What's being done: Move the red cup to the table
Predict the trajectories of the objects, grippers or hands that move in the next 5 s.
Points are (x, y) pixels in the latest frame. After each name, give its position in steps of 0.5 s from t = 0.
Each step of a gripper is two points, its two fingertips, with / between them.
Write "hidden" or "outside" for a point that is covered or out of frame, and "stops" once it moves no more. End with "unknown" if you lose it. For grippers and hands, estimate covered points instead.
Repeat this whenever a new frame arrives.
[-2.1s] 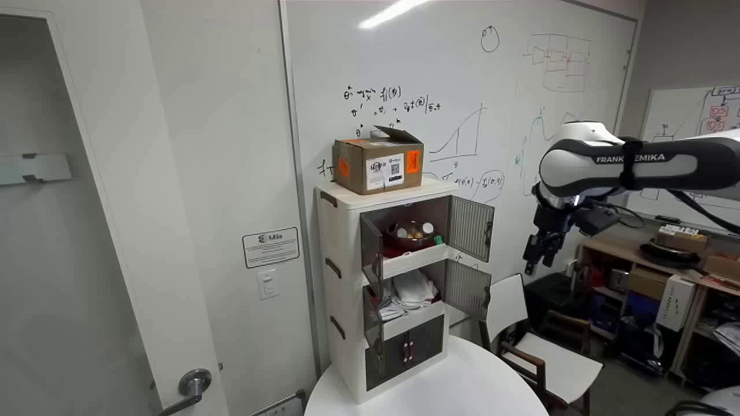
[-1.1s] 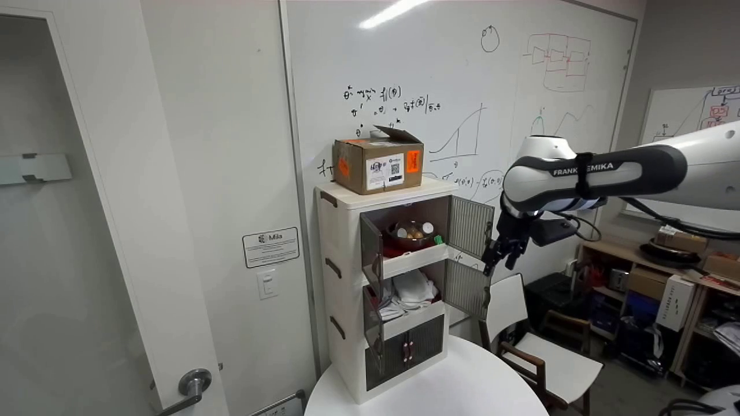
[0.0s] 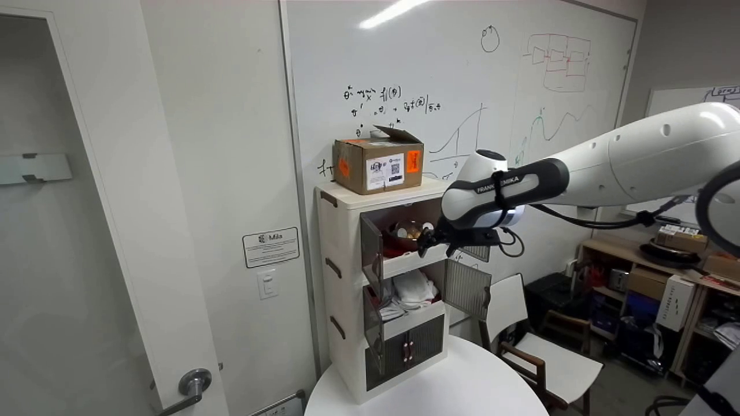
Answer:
gripper: (447, 255)/(422, 255) (441, 256)/(416, 256) (441, 258)/(415, 251) (427, 255)/(404, 241) (410, 260)/(390, 245) (400, 255)/(381, 239) (391, 256)/(373, 240) (388, 255)/(371, 239) (387, 252)/(374, 239) (382, 254)/(369, 241) (377, 253)/(373, 249)

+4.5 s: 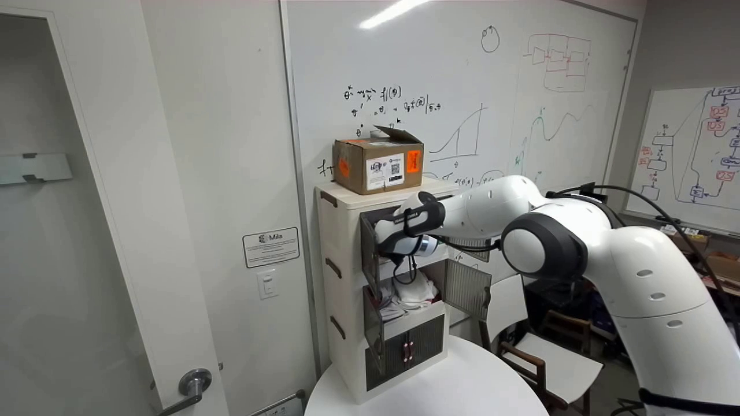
red cup: hidden hidden hidden hidden (390, 245) (407, 264) (422, 295) (422, 295) (432, 326) (443, 366) (439, 395)
green toy pear: hidden hidden hidden hidden (395, 234) (413, 253) (425, 284) (425, 284) hidden hidden hidden
gripper: (382, 254)/(369, 242) (377, 253)/(374, 250) (376, 252)/(375, 251) (383, 239)/(381, 237) (406, 241)/(404, 240) (424, 261)/(422, 260) (436, 290)/(434, 289) (436, 290)/(434, 290) (444, 320)/(442, 319) (456, 364)/(455, 363) (449, 393)/(448, 392)

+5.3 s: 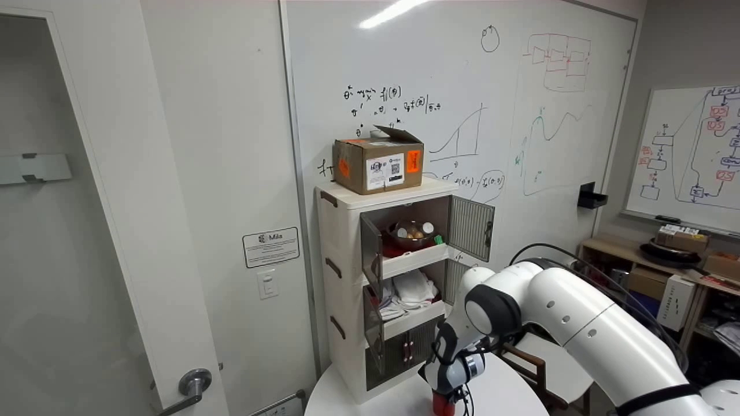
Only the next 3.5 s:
gripper: (454, 400)/(453, 399) (455, 395)/(453, 394) (458, 396)/(446, 386) (475, 379)/(453, 369) (484, 358)/(458, 355) (481, 349)/(453, 351) (477, 333)/(453, 340) (476, 304)/(454, 311)

